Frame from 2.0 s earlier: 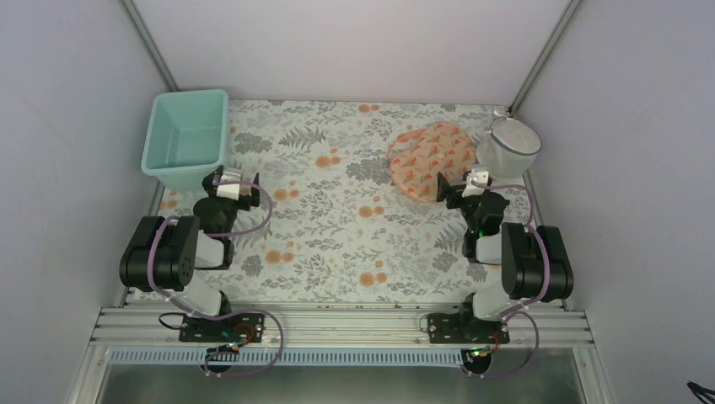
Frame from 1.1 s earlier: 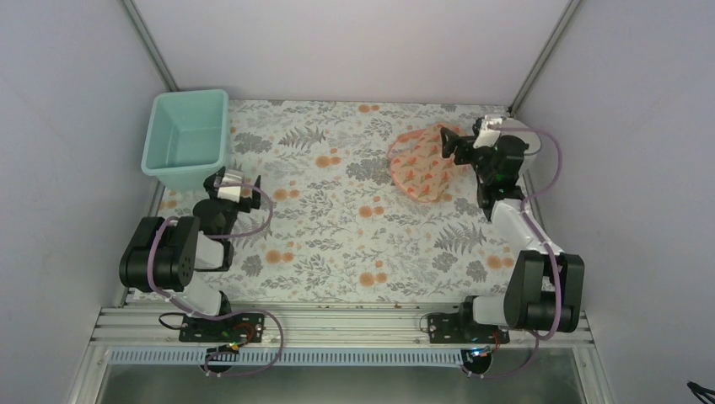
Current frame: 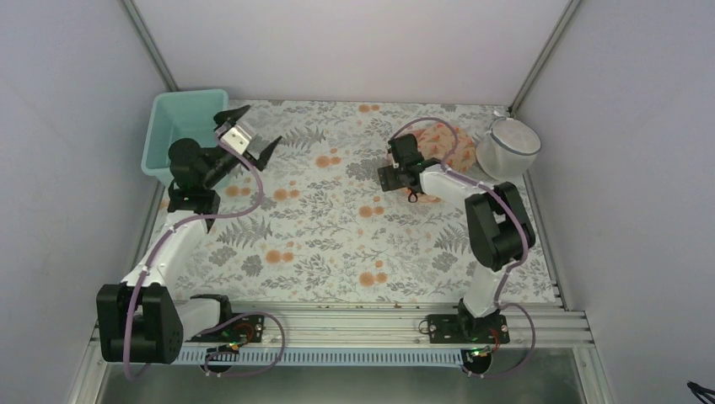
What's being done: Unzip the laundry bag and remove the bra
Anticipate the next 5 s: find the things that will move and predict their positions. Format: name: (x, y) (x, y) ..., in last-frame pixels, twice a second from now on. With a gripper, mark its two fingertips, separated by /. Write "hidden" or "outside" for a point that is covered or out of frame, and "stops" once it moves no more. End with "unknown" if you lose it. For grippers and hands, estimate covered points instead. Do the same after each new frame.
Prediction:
peach patterned mesh laundry bag: (432, 162) (436, 159) (311, 192) (318, 233) (334, 227) (334, 227) (335, 224) (339, 219) (339, 231) (333, 231) (333, 227)
robot's left gripper: (248, 107)/(279, 136) (260, 125)/(285, 151) (266, 154)/(291, 177) (271, 164)/(292, 193) (262, 169)/(284, 196) (273, 191)/(298, 193) (271, 196)/(296, 196) (274, 188)/(298, 197) (295, 182)/(308, 211) (311, 201)/(315, 223) (314, 219)/(315, 222)
robot's right gripper: (385, 178)/(413, 170) (402, 178)/(403, 177) (330, 233)/(330, 232) (372, 262)/(371, 255) (364, 224)/(378, 188) (382, 223)/(406, 229) (384, 229)/(386, 229) (377, 195)/(378, 194) (373, 183)/(373, 181) (358, 185)/(358, 183) (355, 182)/(355, 181)

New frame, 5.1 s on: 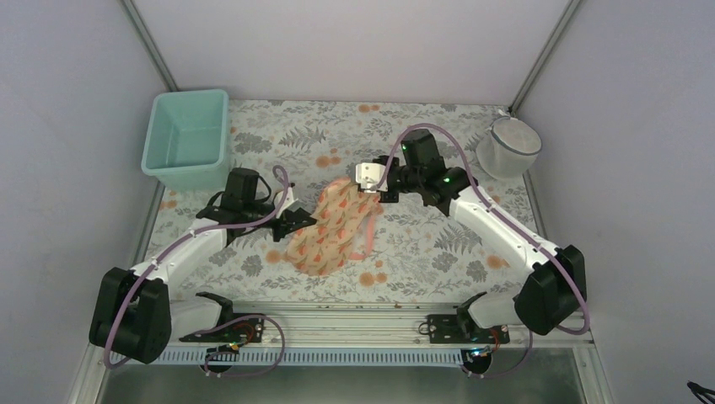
peach patterned mesh laundry bag: (333, 227) (313, 193) (296, 175) (292, 171) (299, 187) (305, 210) (306, 204) (303, 180) (284, 141) stops
robot's left gripper: (315, 219)/(315, 221) (299, 182)/(299, 183) (288, 170)/(289, 169) (285, 170)/(285, 169) (273, 155)/(292, 171) (306, 193)/(300, 232) (310, 211)/(308, 223) (304, 186)/(304, 188) (292, 140)/(293, 141) stops
robot's right gripper: (354, 181)/(354, 179) (342, 163)/(362, 127) (294, 233)/(313, 200) (313, 213)/(317, 209) (345, 206)/(345, 205) (342, 227)/(342, 225) (342, 227)/(342, 225) (341, 210)/(351, 180) (340, 178)/(352, 159) (314, 164)/(326, 147) (316, 157)/(324, 149)

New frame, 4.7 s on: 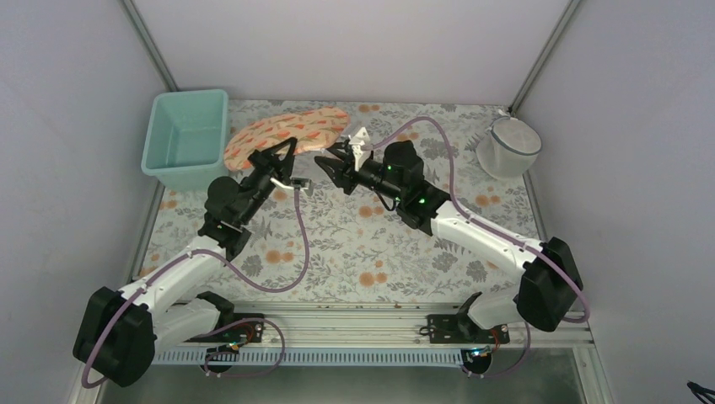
peach patterned mesh laundry bag: (286, 136) (286, 139) (287, 142) (297, 159) (308, 198) (297, 208) (297, 205) (308, 198) (318, 192) (332, 190) (332, 190)
robot's left gripper: (295, 140)/(296, 140) (296, 141)/(297, 142) (297, 144)/(298, 144) (303, 154)/(303, 155) (311, 193)/(311, 203) (330, 204)/(332, 235) (326, 208)/(326, 209) (328, 207)/(328, 208) (323, 208)/(323, 209) (301, 209)/(300, 233) (315, 212)/(317, 238)
robot's right gripper: (316, 158)/(326, 147) (317, 156)/(323, 151) (321, 155)/(322, 154) (348, 162)/(348, 161) (353, 193)/(354, 192) (330, 214)/(331, 213) (330, 213)/(330, 213) (355, 200)/(355, 200) (370, 201)/(370, 200) (344, 225)/(344, 225) (327, 224)/(327, 224)

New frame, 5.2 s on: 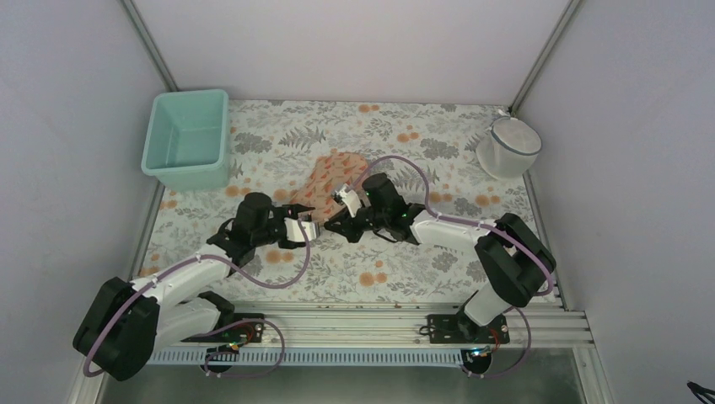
peach patterned mesh laundry bag: (331, 190) (331, 190) (335, 193) (332, 200) (324, 210) (320, 214) (320, 214) (320, 209) (314, 208) (308, 208) (304, 209)
robot's left gripper: (314, 208)/(317, 231) (315, 218)/(316, 219) (314, 220)/(314, 221) (298, 204)/(300, 222) (316, 214)/(316, 245) (318, 215)/(319, 229) (317, 222)/(317, 223) (314, 221)/(314, 222) (306, 214)/(306, 240) (323, 217)/(324, 237) (321, 221)/(322, 229)
robot's right gripper: (325, 227)/(325, 226) (325, 227)/(325, 227) (348, 218)/(349, 217) (352, 218)/(352, 217) (327, 228)/(328, 228) (325, 231)/(325, 231) (328, 229)/(329, 229) (352, 221)/(352, 221) (343, 229)/(344, 229) (328, 236)/(329, 236) (326, 236)/(327, 236)

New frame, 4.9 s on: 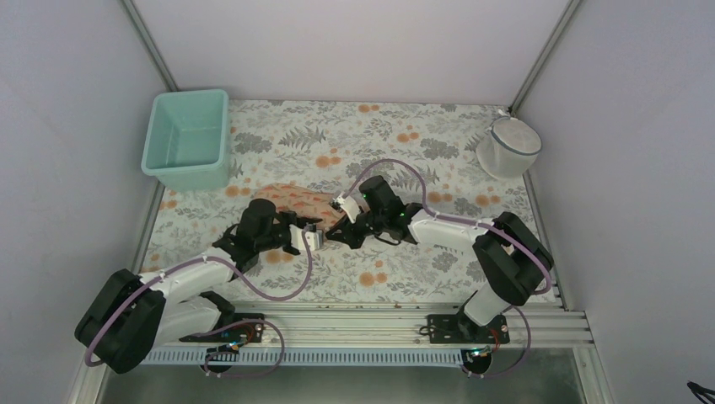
robot's left gripper: (321, 220)/(322, 230) (320, 226)/(320, 227) (318, 225)/(318, 226) (309, 222)/(309, 243) (321, 227)/(321, 241) (320, 231)/(320, 232) (318, 225)/(318, 227) (316, 226)/(314, 254) (317, 233)/(317, 234) (317, 236)/(317, 238) (317, 240)/(317, 241)
robot's right gripper: (326, 237)/(327, 236) (330, 233)/(331, 233) (356, 223)/(356, 222) (346, 233)/(346, 232) (324, 240)/(325, 239) (333, 234)/(333, 234) (354, 225)/(354, 224) (328, 239)/(329, 238) (323, 240)/(323, 240) (339, 237)/(339, 237) (339, 237)/(339, 237)

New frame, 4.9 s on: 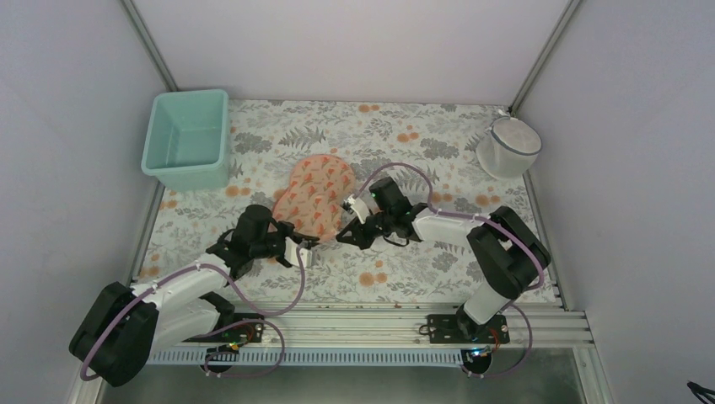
peach patterned mesh laundry bag: (313, 199) (317, 198) (323, 200) (326, 201) (326, 201) (327, 200) (331, 199) (338, 197) (350, 196) stops
robot's left gripper: (317, 240)/(317, 241) (319, 224)/(321, 250) (268, 184)/(296, 193) (241, 200)/(268, 193) (229, 205)/(255, 194) (229, 205)/(256, 194) (229, 207)/(256, 196) (230, 208)/(257, 197) (231, 209)/(258, 198) (239, 206)/(265, 198) (250, 162)/(279, 167)
robot's right gripper: (339, 237)/(339, 237) (354, 231)/(354, 231) (375, 222)/(394, 220) (314, 191)/(345, 178) (292, 199)/(320, 181) (307, 194)/(325, 181) (318, 181)/(337, 170) (353, 178)/(376, 169) (386, 162)/(415, 155) (381, 155)/(410, 148) (354, 168)/(380, 158)

